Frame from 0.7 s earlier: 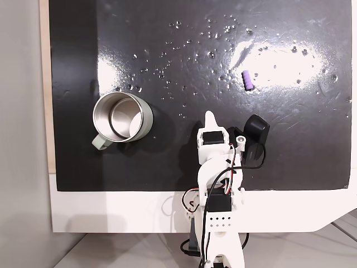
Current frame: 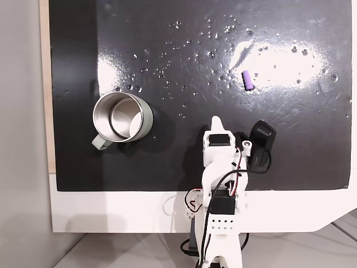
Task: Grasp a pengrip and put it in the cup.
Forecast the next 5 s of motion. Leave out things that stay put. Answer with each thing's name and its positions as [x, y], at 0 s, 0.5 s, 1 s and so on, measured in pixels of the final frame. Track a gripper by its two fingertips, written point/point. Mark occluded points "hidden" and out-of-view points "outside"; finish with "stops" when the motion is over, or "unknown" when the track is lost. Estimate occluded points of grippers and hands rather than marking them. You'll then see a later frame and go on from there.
gripper: [218, 123]/[218, 123] [280, 125]/[280, 125] [311, 101]/[311, 101] [321, 74]/[321, 74] [294, 67]/[274, 55] [268, 75]/[234, 67] [259, 79]/[229, 74] [253, 85]/[242, 83] [245, 87]/[245, 87] [218, 79]/[218, 79] [169, 102]/[168, 102]

